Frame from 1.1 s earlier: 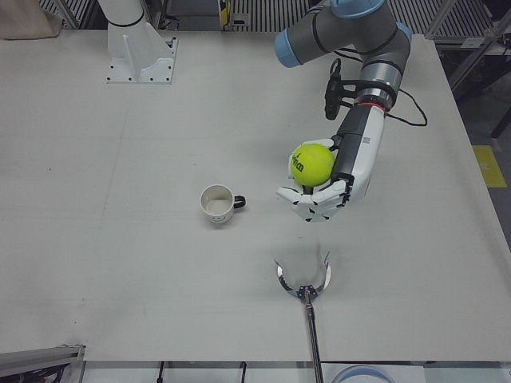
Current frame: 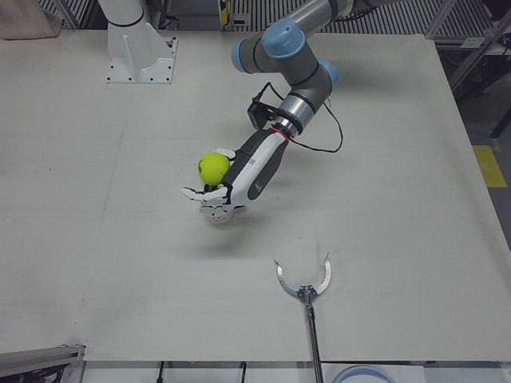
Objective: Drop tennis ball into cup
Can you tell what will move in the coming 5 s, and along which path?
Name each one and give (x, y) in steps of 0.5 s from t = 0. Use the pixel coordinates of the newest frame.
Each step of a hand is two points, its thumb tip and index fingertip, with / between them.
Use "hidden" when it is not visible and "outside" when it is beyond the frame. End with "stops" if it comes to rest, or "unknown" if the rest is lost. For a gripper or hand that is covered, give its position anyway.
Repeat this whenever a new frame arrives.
yellow tennis ball: (214, 168) (211, 168) (208, 167) (205, 165) (202, 163) (201, 162) (201, 161) (200, 163) (201, 168) (208, 182) (215, 197)
robot hand: (202, 163)/(181, 190) (199, 160)/(185, 213) (195, 157)/(187, 229) (190, 154)/(186, 231) (184, 150)/(185, 233) (181, 147)/(184, 233) (181, 144)/(184, 231) (181, 143)/(183, 231) (182, 144)/(183, 232) (185, 146)/(185, 234) (188, 148)/(186, 235)

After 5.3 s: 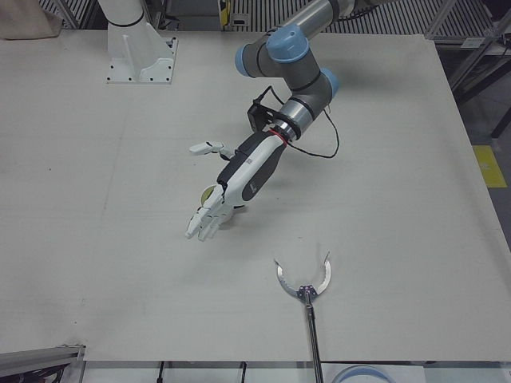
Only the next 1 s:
robot hand: (190, 150)/(187, 236) (275, 167)/(294, 260) (361, 184)/(402, 285)

